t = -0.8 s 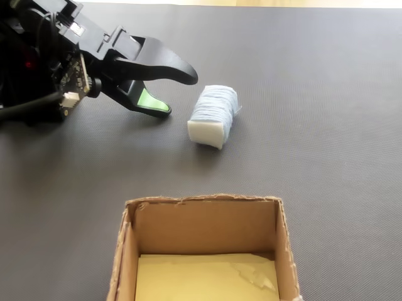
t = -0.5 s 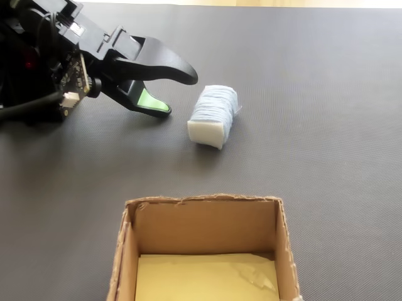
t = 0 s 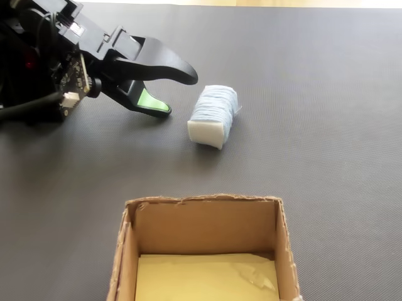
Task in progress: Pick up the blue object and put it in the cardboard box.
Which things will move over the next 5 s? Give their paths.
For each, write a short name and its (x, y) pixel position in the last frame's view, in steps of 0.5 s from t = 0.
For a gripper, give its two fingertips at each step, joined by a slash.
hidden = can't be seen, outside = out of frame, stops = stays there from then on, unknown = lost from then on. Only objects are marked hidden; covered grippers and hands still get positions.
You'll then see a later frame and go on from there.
blue yarn-wrapped foam block: (214, 116) (214, 116) (214, 116) (214, 116) (214, 116) (214, 116) (218, 117) (220, 107) (222, 91) (223, 74) (205, 118)
black robot gripper: (196, 80)/(170, 112) (196, 80)/(170, 112) (199, 75)/(174, 110) (202, 70)/(179, 107) (212, 82)/(180, 109) (222, 95)/(182, 111) (243, 109)/(197, 120) (251, 103)/(205, 115) (249, 82)/(209, 102) (247, 62)/(212, 88) (228, 111)/(194, 134)

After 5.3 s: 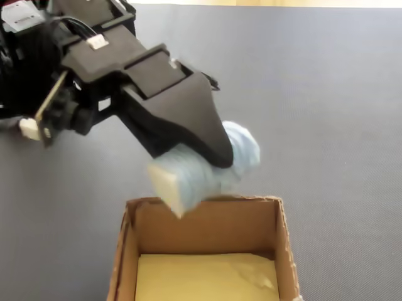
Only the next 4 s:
blue yarn-wrapped foam block: (204, 168) (197, 235) hidden hidden hidden hidden hidden hidden hidden
black robot gripper: (225, 165)/(196, 182) (220, 243)/(200, 243) (229, 209)/(214, 228) (274, 95)/(249, 135) (250, 38)/(224, 81) (207, 72)/(179, 105) (197, 78)/(170, 110) stops

